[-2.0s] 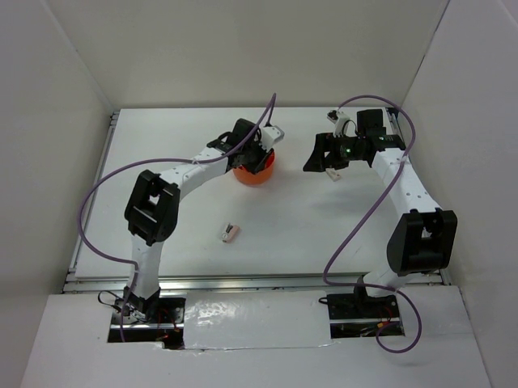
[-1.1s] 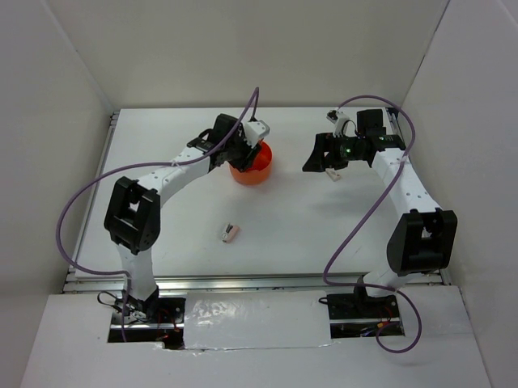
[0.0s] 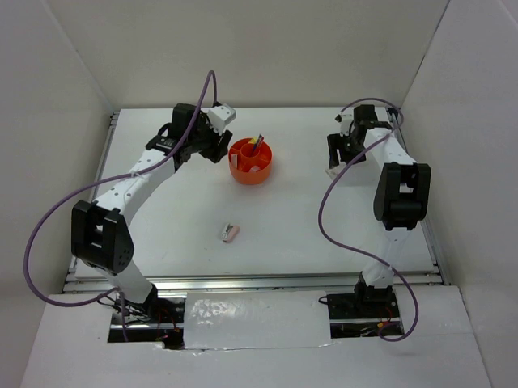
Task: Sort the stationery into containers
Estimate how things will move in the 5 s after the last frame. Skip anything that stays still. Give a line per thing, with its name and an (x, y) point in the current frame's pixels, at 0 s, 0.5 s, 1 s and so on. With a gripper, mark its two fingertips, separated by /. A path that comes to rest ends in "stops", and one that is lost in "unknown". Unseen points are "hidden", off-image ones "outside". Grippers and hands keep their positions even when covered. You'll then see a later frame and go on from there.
small white eraser: (333, 174) (333, 174) (333, 174) (303, 155) (279, 144) (269, 145) (265, 152) (263, 158) stops
robot's left gripper: (216, 141)/(228, 151) (213, 147)/(227, 159) (213, 148)/(227, 160) (208, 148)/(223, 160) (208, 148)/(222, 159) (208, 148)/(222, 159) (206, 149)/(221, 159) (204, 149)/(218, 159) (222, 213)/(230, 229) (217, 225)/(226, 234) (220, 223)/(228, 228)
robot's right gripper: (330, 168)/(346, 165) (327, 172)/(340, 168) (328, 173)/(334, 171) (302, 156)/(307, 154) (270, 140)/(275, 139) (264, 140)/(269, 139) (260, 144)/(266, 142) (256, 145)/(268, 142) (299, 126)/(312, 125) (307, 150)/(318, 149) (305, 154)/(316, 154)

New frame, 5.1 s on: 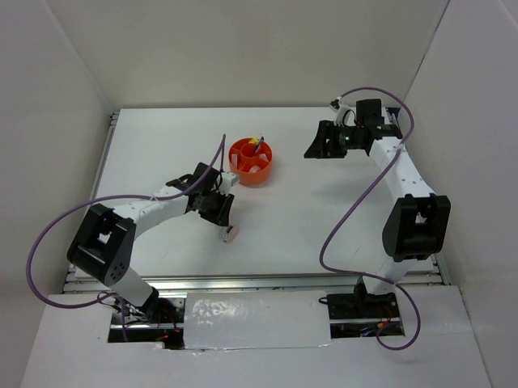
pink and white mini stapler: (230, 233) (230, 233) (228, 223) (222, 192) (229, 176) (232, 176) (233, 176) (235, 175) (235, 176) (239, 174) (256, 158)
robot's left gripper: (221, 221)/(228, 224) (224, 222)/(231, 225) (225, 227)/(226, 227) (218, 190)/(218, 190) (225, 172)/(225, 172) (227, 172)/(227, 172) (228, 173)/(228, 173) (230, 171)/(230, 171) (229, 173)/(229, 173) (233, 171)/(233, 171) (211, 168)/(228, 164)
robot's right gripper: (305, 155)/(316, 156) (305, 156)/(315, 157) (300, 162)/(310, 162) (287, 158)/(296, 158) (241, 157)/(248, 158) (227, 167)/(236, 169) (234, 164)/(243, 165) (236, 166)/(240, 167) (236, 169)/(239, 169) (235, 171)/(238, 172) (258, 153)/(261, 154)

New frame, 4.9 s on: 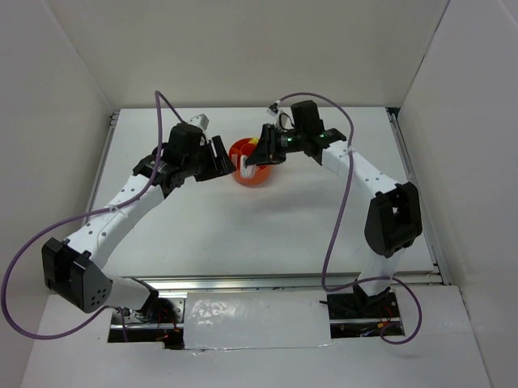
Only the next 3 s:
pink and white mini stapler: (248, 167) (290, 124) (280, 134) (268, 139) (266, 144) (265, 150) (265, 153)
robot's left gripper: (218, 171)/(234, 167) (192, 163)/(208, 159) (184, 155)/(199, 151) (183, 154)/(198, 149) (184, 153)/(199, 149) (182, 153)/(199, 149) (157, 147)/(181, 142)
robot's right gripper: (247, 162)/(250, 163) (290, 122)/(295, 122) (277, 130)/(282, 131) (265, 135)/(270, 135) (263, 139)/(267, 139) (256, 142)/(267, 142) (273, 116)/(290, 115)

